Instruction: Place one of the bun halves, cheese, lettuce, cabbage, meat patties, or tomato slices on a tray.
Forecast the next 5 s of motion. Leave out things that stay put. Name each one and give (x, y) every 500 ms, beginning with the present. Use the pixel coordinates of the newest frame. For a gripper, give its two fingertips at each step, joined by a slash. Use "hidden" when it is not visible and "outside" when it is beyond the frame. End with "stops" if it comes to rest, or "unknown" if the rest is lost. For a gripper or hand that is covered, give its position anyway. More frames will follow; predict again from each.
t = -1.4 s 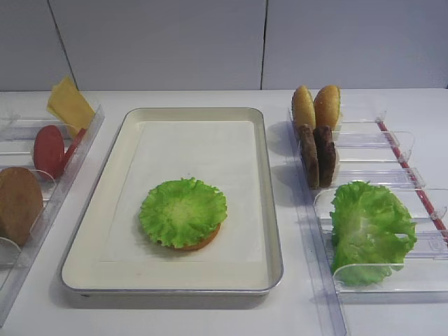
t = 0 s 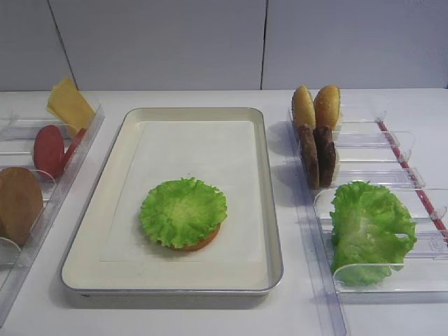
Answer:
red tomato slice: (72, 149) (72, 149) (72, 149) (72, 149) (70, 149) (69, 148) (67, 144) (70, 120) (82, 96) (106, 145) (164, 168)
robot's left gripper: outside outside outside (27, 101)/(62, 106) (65, 130)/(92, 136) (69, 146)/(88, 151) (66, 149)/(69, 150) (71, 118)/(74, 119) (78, 80)/(82, 80) (102, 137)/(105, 136) (164, 155)/(166, 154)

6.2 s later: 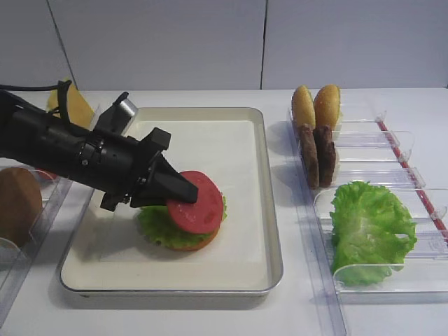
red tomato slice: (195, 202) (191, 198) (189, 197) (188, 200) (186, 204) (184, 206) stops
robot's left gripper: (194, 198)/(195, 197) (197, 199)/(198, 197) (188, 194)/(190, 192) (187, 198)/(189, 197) (183, 202)/(186, 199) (175, 208)/(185, 198) (155, 204)/(167, 196) (125, 163)/(139, 158) (49, 139)/(68, 140) outside outside

